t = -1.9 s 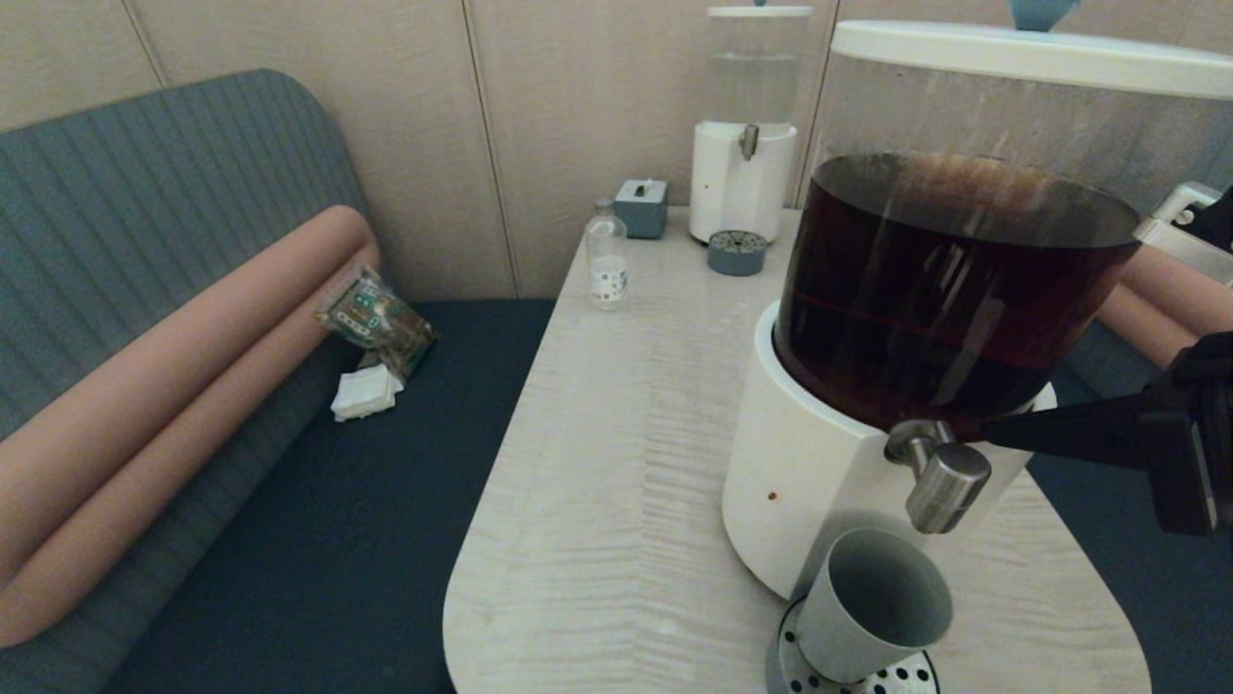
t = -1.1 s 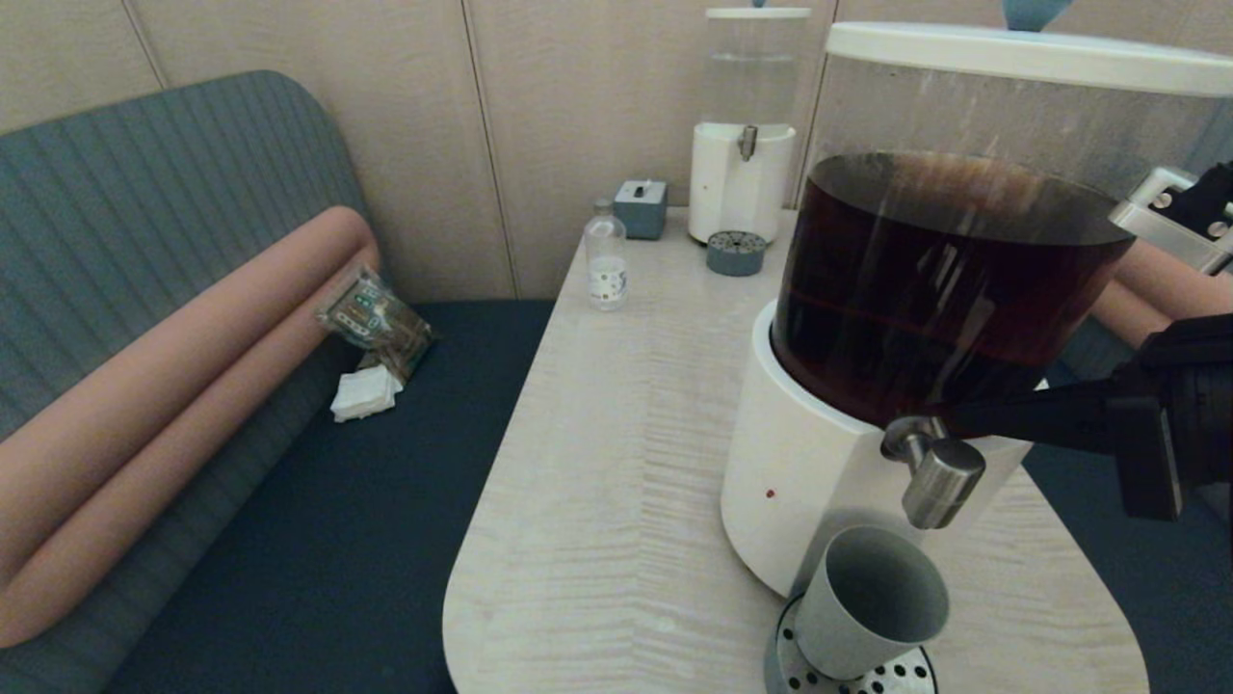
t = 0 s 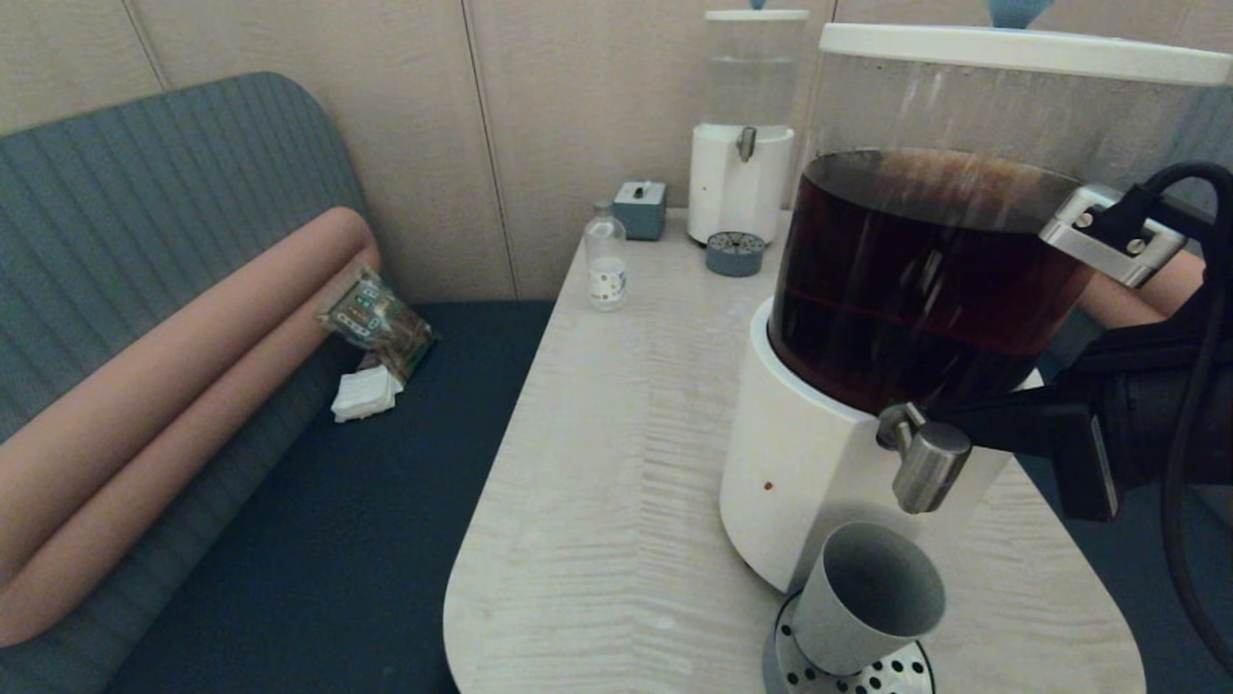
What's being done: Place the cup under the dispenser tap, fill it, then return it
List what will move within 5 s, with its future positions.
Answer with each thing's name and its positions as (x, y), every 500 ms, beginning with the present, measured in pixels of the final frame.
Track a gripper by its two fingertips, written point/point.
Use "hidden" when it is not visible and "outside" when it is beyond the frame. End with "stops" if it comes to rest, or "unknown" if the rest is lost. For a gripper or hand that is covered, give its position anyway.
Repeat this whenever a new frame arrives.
metal dispenser tap lever: (927, 428) (923, 426) (917, 436) (911, 448) stops
robot's right gripper: (925, 419)/(927, 417) (915, 415)/(916, 414) (908, 421)/(909, 419) (902, 429)/(904, 428) (889, 428)/(891, 426) (888, 417)/(890, 415) (921, 397)/(922, 396) (987, 380)/(988, 379) (1125, 384)/(1127, 383) outside outside

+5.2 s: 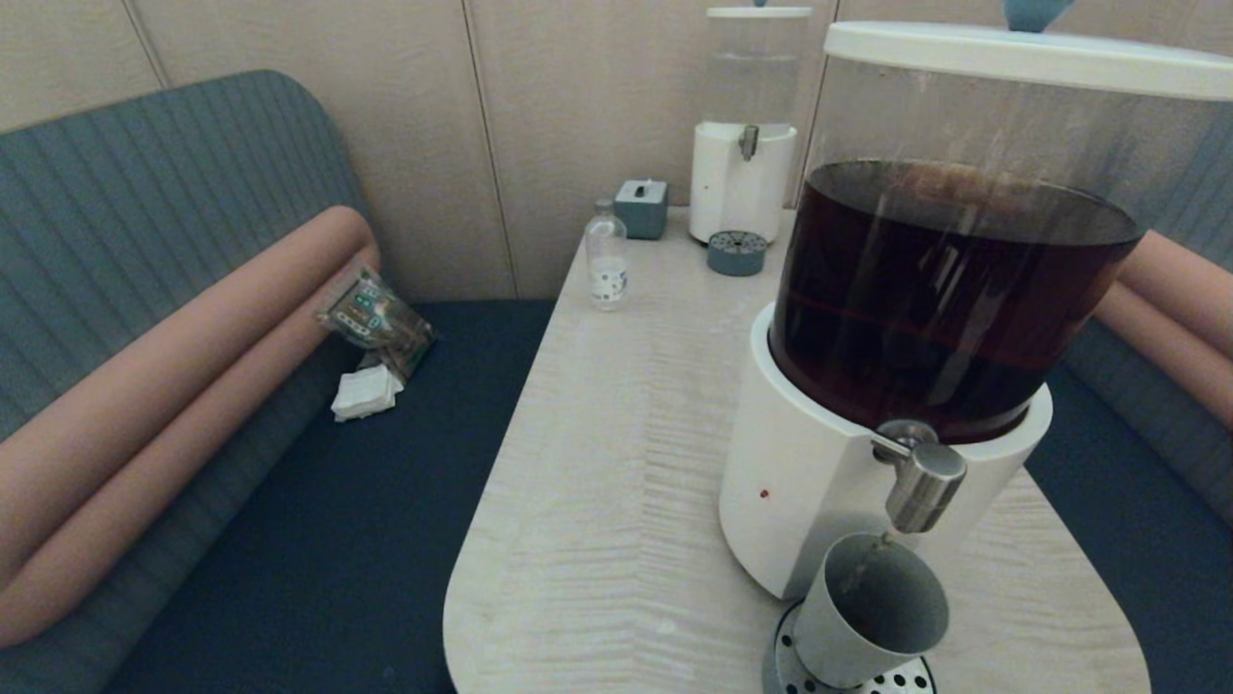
robot's left gripper: outside outside outside outside outside outside outside outside outside outside (396, 236)/(397, 237)

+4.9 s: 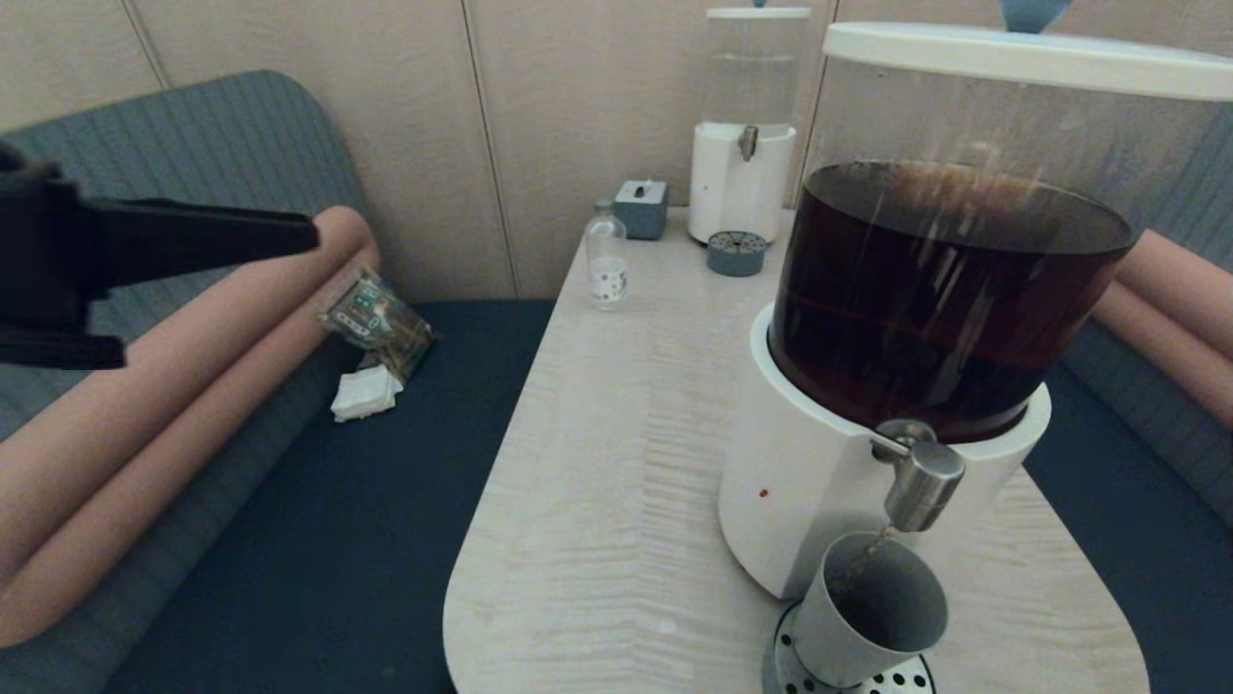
robot's left gripper: (305, 217)/(306, 217) (568, 302)/(569, 304) (668, 405)/(669, 407) (802, 430)/(804, 433) (884, 458)/(885, 461) (894, 479)/(895, 482) (899, 466)/(900, 469) (895, 452)/(897, 455) (907, 435)/(908, 438) (914, 422)/(915, 425) (920, 414)/(921, 417)

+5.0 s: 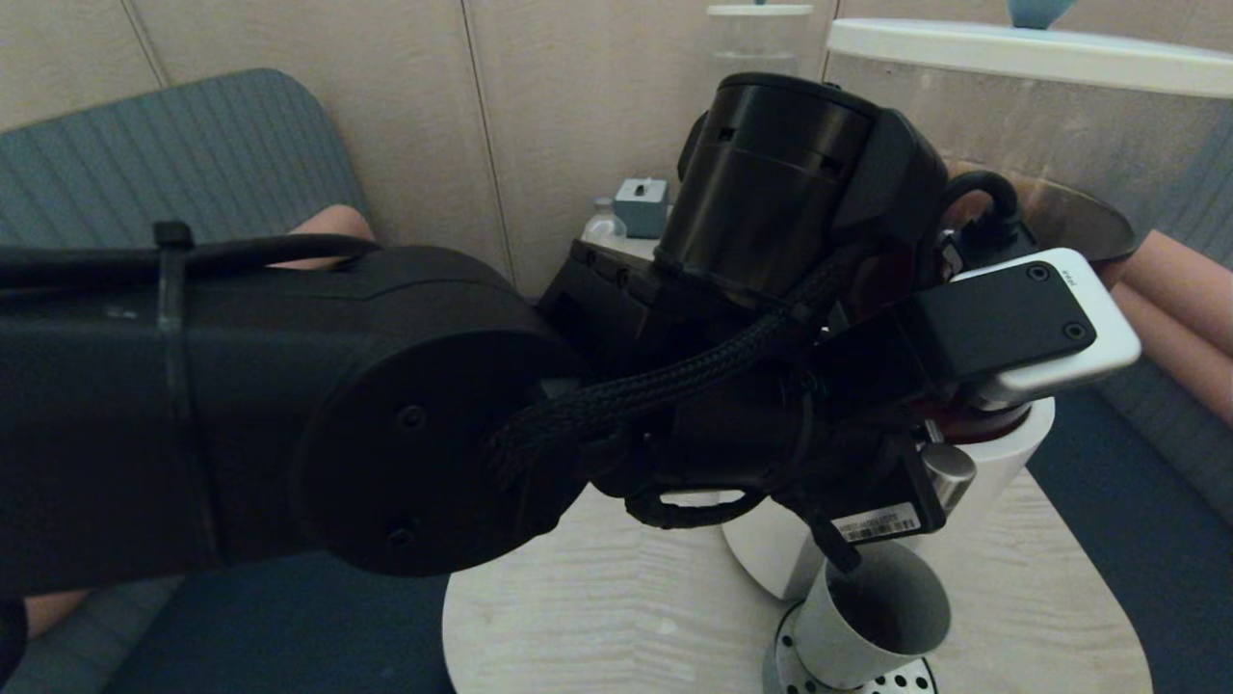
robot's left gripper: (920, 414)/(921, 417) (927, 410)/(928, 413) (935, 405)/(936, 408) (879, 386)/(880, 389) (754, 374)/(755, 376) (642, 302)/(643, 303) (632, 411)/(634, 412) (692, 511)/(720, 559) (700, 535)/(747, 636) (752, 548)/(810, 672) (773, 551)/(837, 683)

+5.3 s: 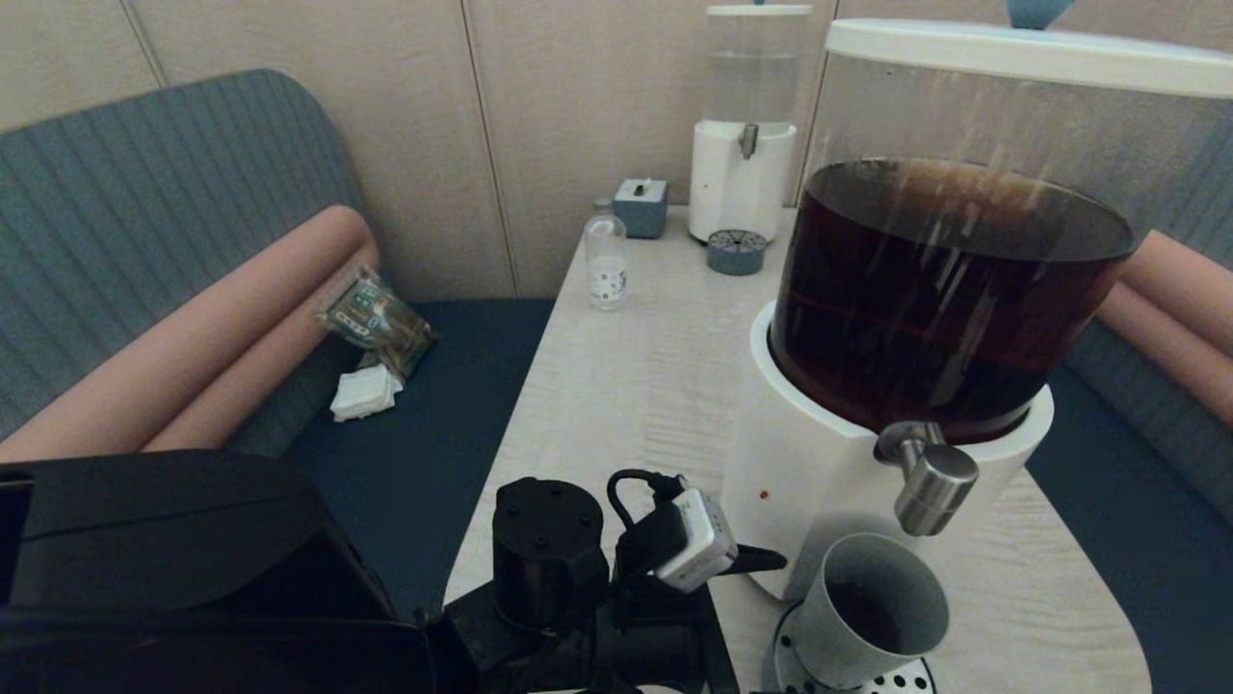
grey cup: (871, 609) (876, 614) (882, 620) (891, 627) (898, 632) (898, 632) (898, 632) (897, 630) (891, 619) (872, 612) (806, 605)
robot's left gripper: (781, 553)/(846, 688) (807, 566)/outside (834, 570)/outside (852, 581)/outside (856, 580)/outside (862, 565)/outside (867, 560)/outside (866, 554)/(946, 685) (873, 567)/(926, 650) (863, 572)/(913, 650) (815, 590)/(867, 677)

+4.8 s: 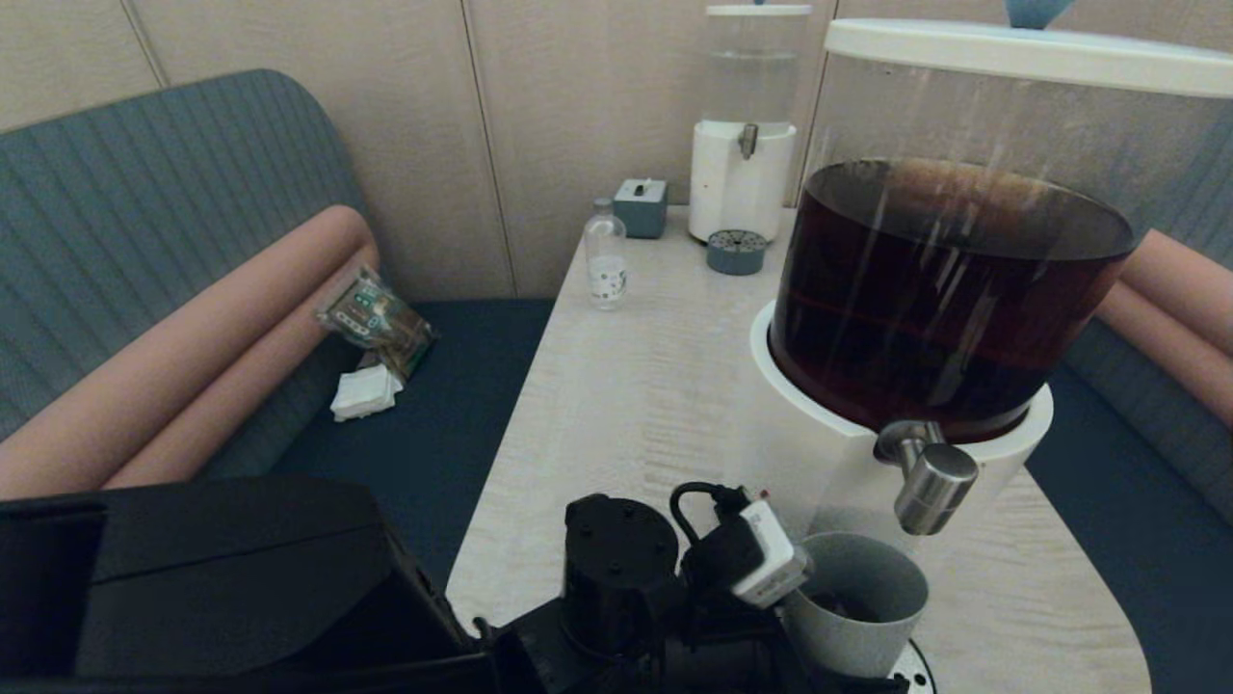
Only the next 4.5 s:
grey cup: (853, 617) (734, 587) (632, 514) (573, 402) (554, 365) (552, 391) (551, 401) stops
robot's left gripper: (842, 581)/(894, 664) (754, 578)/(807, 661) (626, 480)/(679, 528) (577, 373)/(626, 395) (545, 344)/(587, 356) (546, 379)/(582, 395) (550, 388)/(585, 404) (546, 389)/(591, 410) (535, 401)/(589, 427) (496, 433)/(559, 468)

